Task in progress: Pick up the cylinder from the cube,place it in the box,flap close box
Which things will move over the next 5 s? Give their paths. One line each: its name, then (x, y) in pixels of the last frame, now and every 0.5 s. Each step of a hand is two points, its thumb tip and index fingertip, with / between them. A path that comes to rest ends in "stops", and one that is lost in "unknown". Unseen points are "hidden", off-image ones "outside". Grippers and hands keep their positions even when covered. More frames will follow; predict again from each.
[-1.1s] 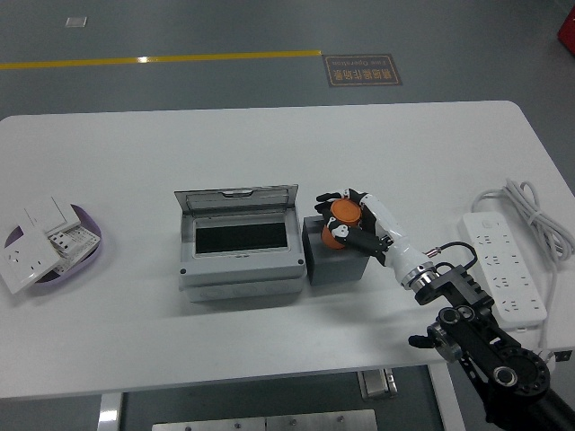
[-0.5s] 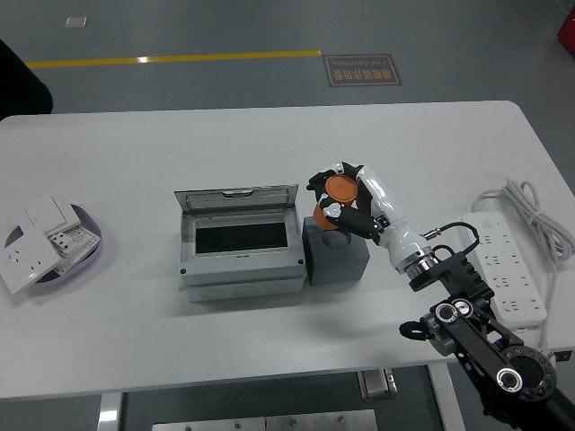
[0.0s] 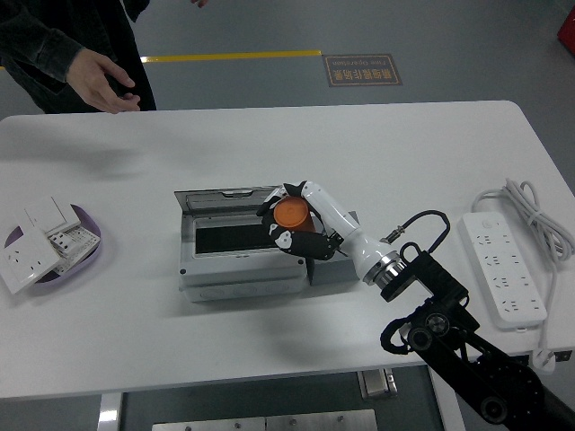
orange cylinder: (294, 219) (263, 230) (257, 235) (256, 236) (243, 240) (231, 245) stops
transparent hinged box lid: (237, 199) (237, 192) (237, 189) (237, 189) (237, 189) (237, 189) (237, 189) (237, 191) (237, 204) (238, 224) (239, 230)
white and black robot hand: (271, 228)/(258, 213) (238, 243)/(226, 227) (232, 248)/(221, 232) (232, 249)/(220, 228) (216, 255)/(204, 225) (206, 228)/(198, 194) (212, 192)/(215, 160) (224, 180)/(235, 152) (232, 217)/(226, 189) (229, 250)/(222, 221) (268, 212)/(263, 186)
human hand on the left: (133, 84)/(138, 108) (191, 172)/(184, 205) (199, 167)/(180, 206) (200, 168)/(179, 210) (201, 167)/(179, 212) (202, 167)/(179, 212) (202, 167)/(180, 212) (203, 168)/(179, 211) (204, 171)/(178, 213) (198, 168)/(172, 211) (152, 130)/(128, 168)
human hand on the right: (192, 2)/(199, 6) (290, 100)/(296, 116) (275, 162)/(298, 195) (270, 164)/(299, 206) (270, 164)/(299, 207) (271, 163)/(299, 207) (271, 163)/(299, 207) (272, 163)/(299, 207) (274, 166)/(300, 205) (273, 172)/(302, 200) (275, 158)/(304, 182)

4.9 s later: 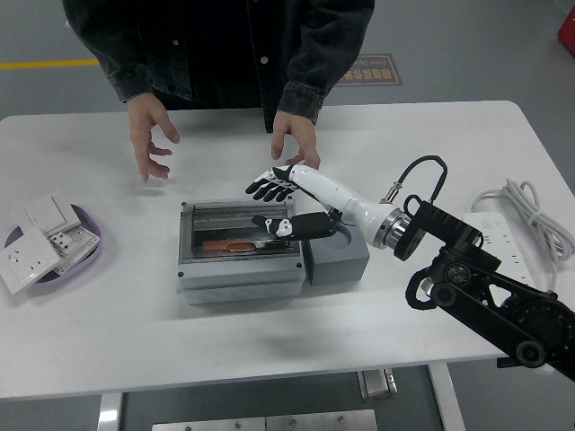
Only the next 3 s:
white and black robot hand: (252, 219)/(246, 191) (331, 184)/(330, 163) (335, 195)/(333, 176) (333, 203)/(336, 168) (357, 184)/(364, 146) (369, 172)/(377, 136) (364, 175)/(371, 142)
human hand on the left: (177, 141)/(146, 181) (51, 88)/(58, 112) outside outside outside outside outside

